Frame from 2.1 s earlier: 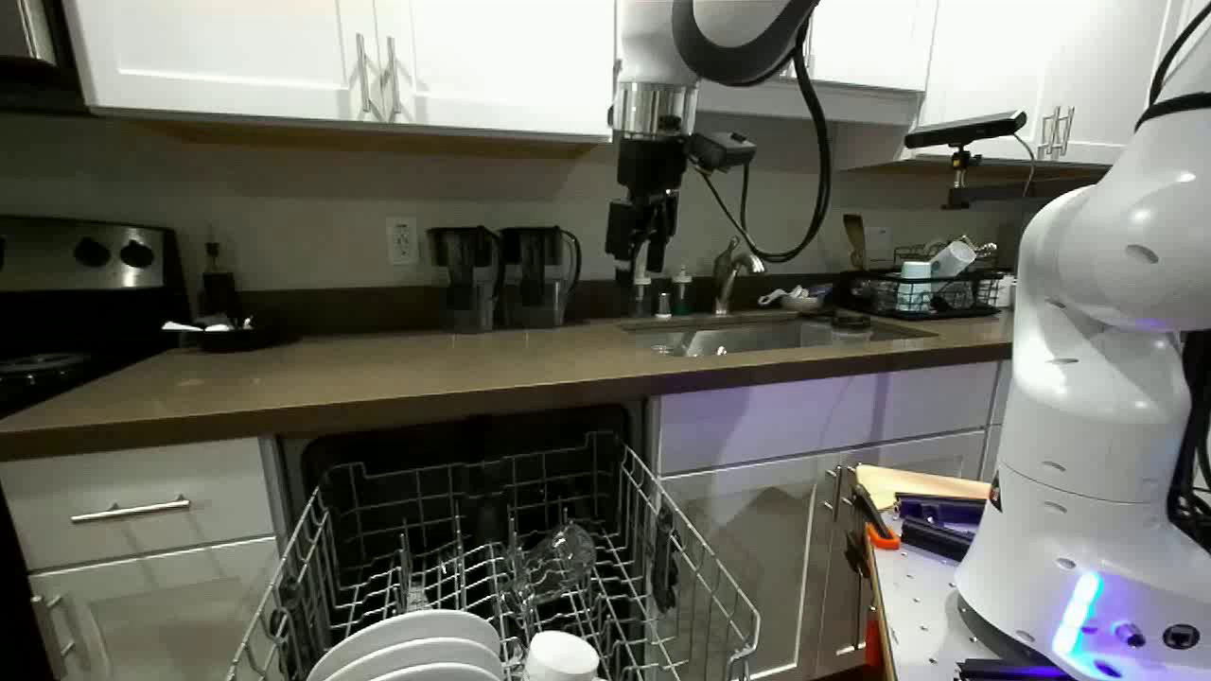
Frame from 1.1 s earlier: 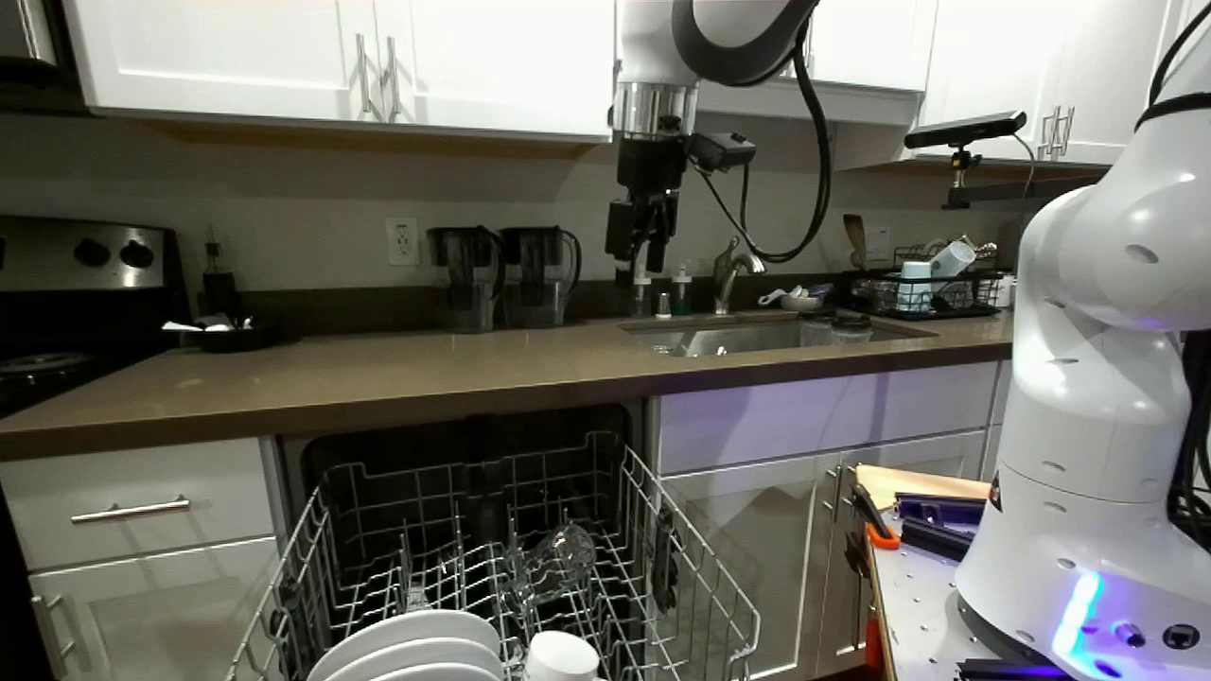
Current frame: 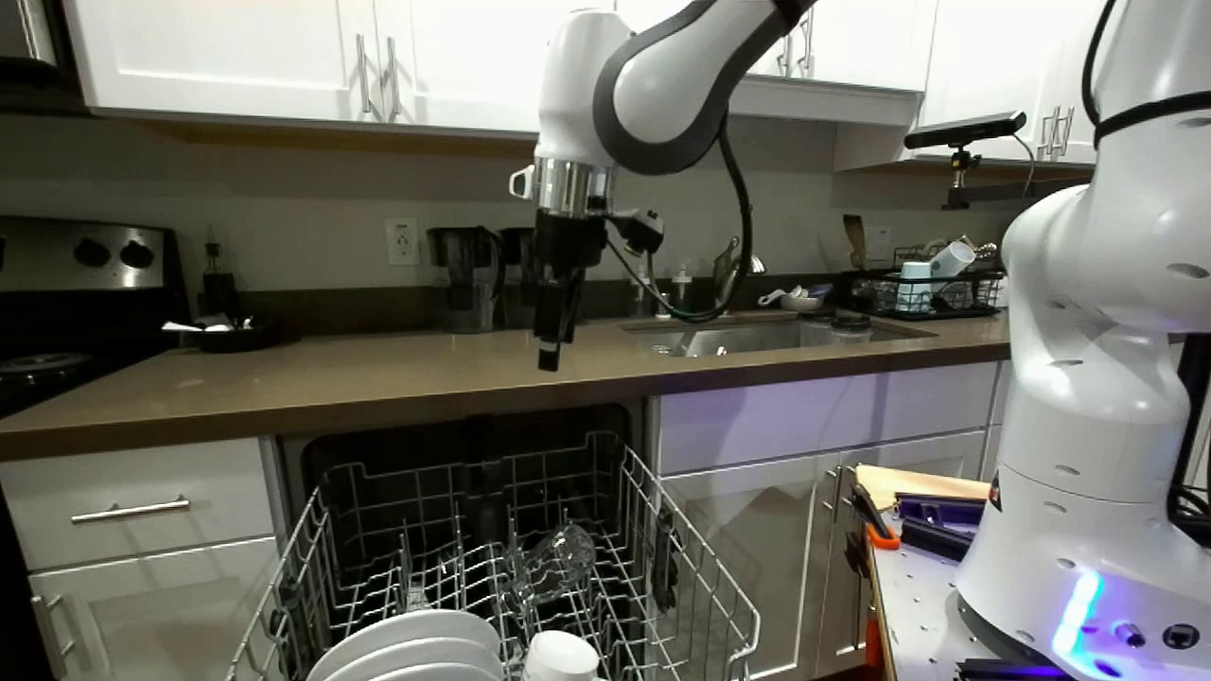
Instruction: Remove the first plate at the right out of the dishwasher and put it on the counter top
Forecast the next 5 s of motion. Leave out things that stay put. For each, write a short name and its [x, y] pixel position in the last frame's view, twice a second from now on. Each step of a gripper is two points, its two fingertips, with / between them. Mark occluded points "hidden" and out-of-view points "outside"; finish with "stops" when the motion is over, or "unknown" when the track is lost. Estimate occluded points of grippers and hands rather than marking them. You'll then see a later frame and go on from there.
gripper: [563, 344]/[548, 369] [464, 403]/[451, 432] [419, 458]/[410, 488] [415, 500]/[410, 534] [413, 511]/[409, 547] [404, 558]/[400, 601] [415, 586]/[413, 632] [405, 586]/[404, 631] [399, 580]/[399, 622] [392, 593]/[392, 637] [404, 590]/[405, 632]

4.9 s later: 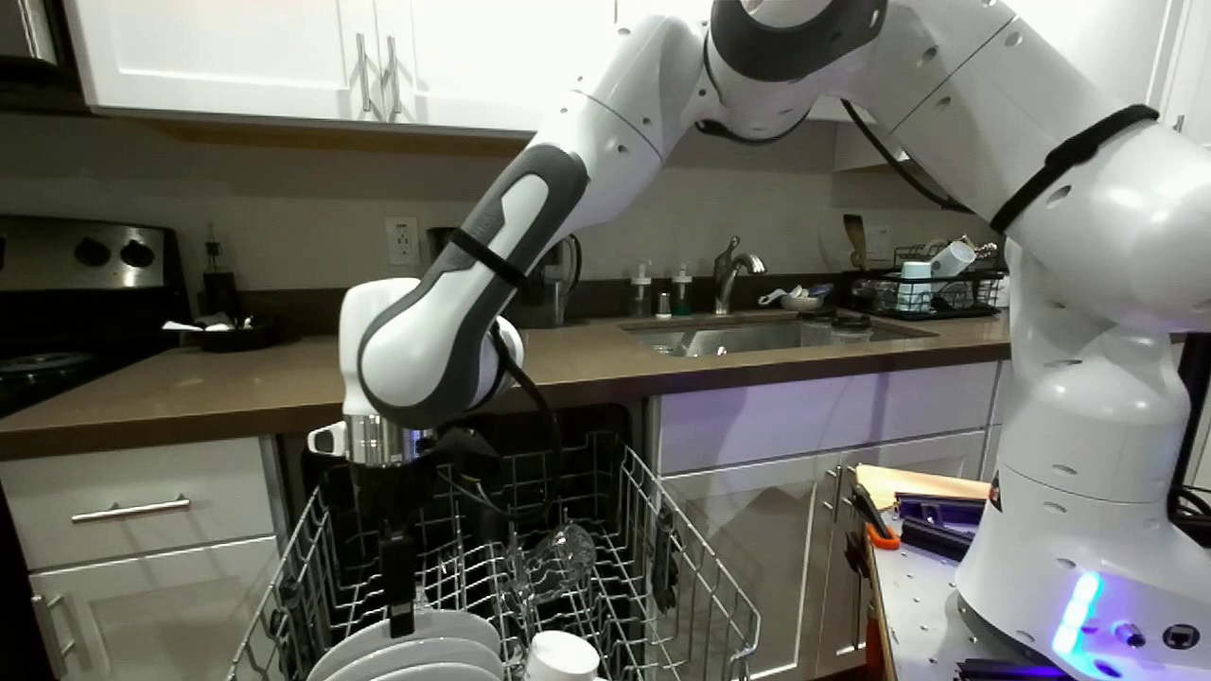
white plate: [405, 679] [405, 679] [405, 676] [413, 661] [428, 640] [433, 602] [433, 562] [427, 505] [419, 440] [422, 380] [423, 343]
gripper: [401, 590]/[402, 632] [421, 615]/[422, 660] [397, 639]/[396, 673] [381, 658]/[381, 668] [406, 626]/[406, 632] [412, 590]/[412, 595] [412, 546]/[412, 550] [410, 487]/[411, 493] [403, 428]/[404, 436] [406, 373]/[407, 381] [400, 333]/[399, 341]

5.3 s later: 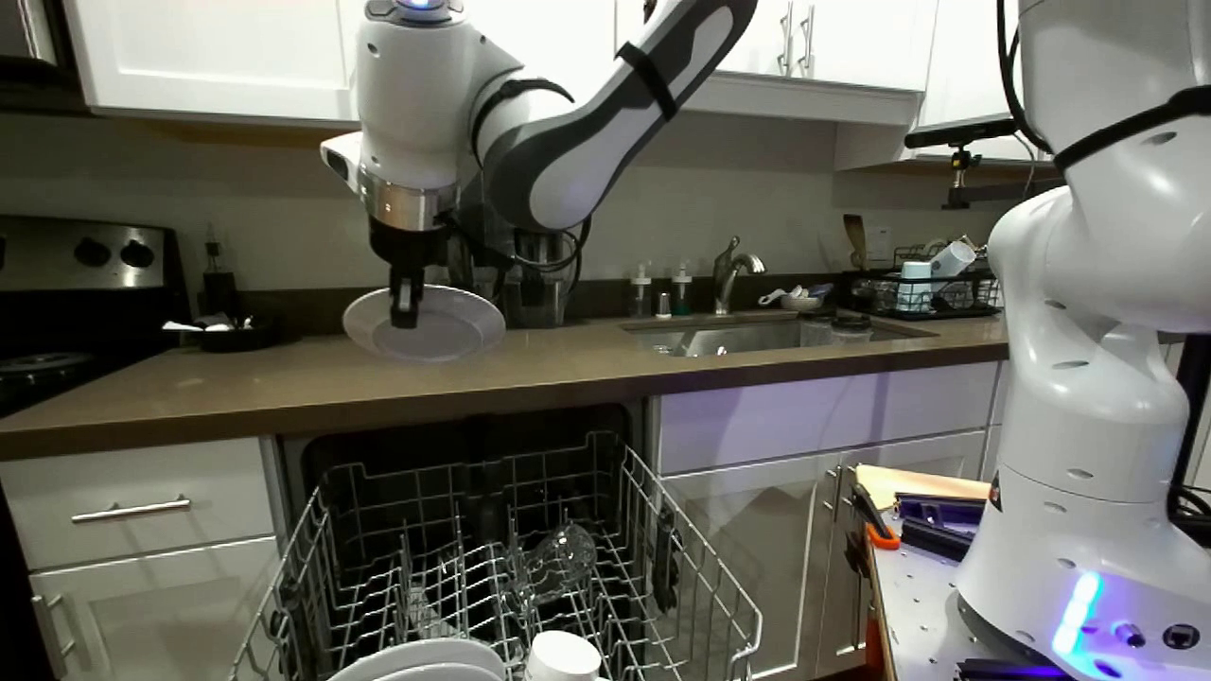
white plate: [424, 323] [433, 333] [442, 342] [451, 350] [460, 355] [468, 360] stops
gripper: [405, 319]/[404, 327] [414, 327]/[413, 335] [418, 337]/[417, 345] [431, 350]/[429, 358] [446, 348]/[444, 356] [454, 351]/[448, 368] [453, 358]/[445, 379] [453, 345]/[440, 381] [443, 348]/[426, 388] [430, 375]/[411, 420] [450, 396]/[441, 435]

